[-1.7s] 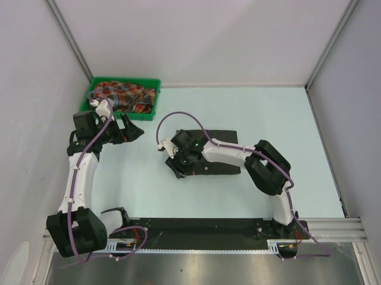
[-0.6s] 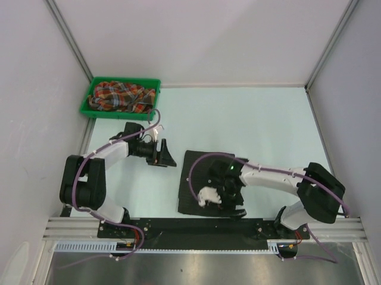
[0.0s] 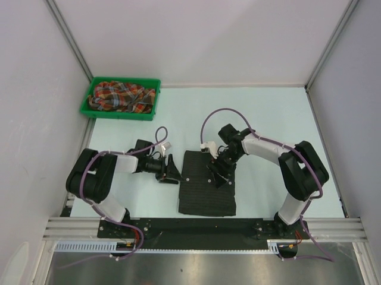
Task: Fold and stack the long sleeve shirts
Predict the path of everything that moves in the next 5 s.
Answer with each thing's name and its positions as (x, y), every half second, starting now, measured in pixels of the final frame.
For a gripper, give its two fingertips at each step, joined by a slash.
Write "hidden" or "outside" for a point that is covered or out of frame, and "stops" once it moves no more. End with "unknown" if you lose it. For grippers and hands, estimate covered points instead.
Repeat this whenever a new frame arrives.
dark pinstriped folded shirt: (208, 183) (208, 183) (197, 172) hidden (188, 148) (198, 152) (207, 154) (209, 154) (211, 156) (210, 173) (210, 184)
robot's left gripper: (178, 183)/(184, 180) (185, 182)/(188, 180) (180, 171)/(180, 171) (155, 101)/(155, 101) (177, 139)/(177, 139) (217, 155)/(219, 159) (185, 136)/(193, 144) (165, 138)/(175, 144) (167, 146)/(174, 154) (156, 152)/(165, 157) (148, 157)/(156, 158)
robot's right gripper: (217, 186)/(222, 177) (216, 183)/(222, 176) (227, 169)/(233, 166) (237, 159)/(243, 159) (239, 157)/(244, 162) (244, 153)/(249, 164) (229, 163)/(236, 175) (223, 162)/(225, 165) (233, 159)/(233, 159) (224, 161)/(224, 161) (212, 162)/(210, 160)

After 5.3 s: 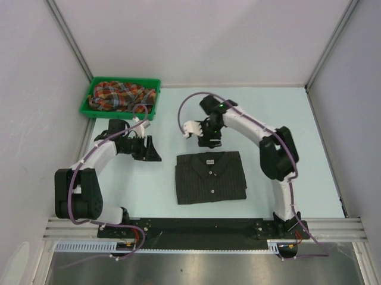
dark pinstriped folded shirt: (211, 178) (211, 178) (211, 178) (211, 178) (211, 178) (213, 176) (213, 175) (213, 175) (212, 154) (212, 120) (213, 104)
robot's left gripper: (154, 159)/(161, 160) (172, 162)/(177, 165) (177, 164)/(183, 169) (177, 164)/(183, 169) (182, 167)/(182, 167) (178, 159)/(184, 163) (173, 172)/(182, 172) (182, 175)/(184, 174) (184, 160)/(184, 160) (187, 115)/(187, 115) (189, 100)/(189, 100)
robot's right gripper: (211, 148)/(208, 135) (239, 160)/(246, 157) (235, 168)/(240, 169) (236, 169)/(238, 169) (238, 167)/(238, 167) (240, 162)/(245, 163) (240, 164)/(248, 167) (235, 168)/(239, 169) (236, 157)/(236, 157) (235, 116)/(235, 116) (236, 100)/(236, 100)

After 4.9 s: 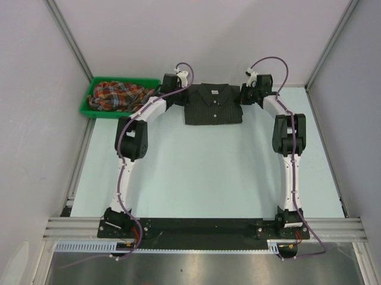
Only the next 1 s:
robot's left gripper: (189, 101)/(189, 101) (183, 95)/(190, 97) (161, 63)/(179, 67)
robot's right gripper: (236, 102)/(236, 102) (233, 97)/(243, 97) (249, 64)/(266, 61)

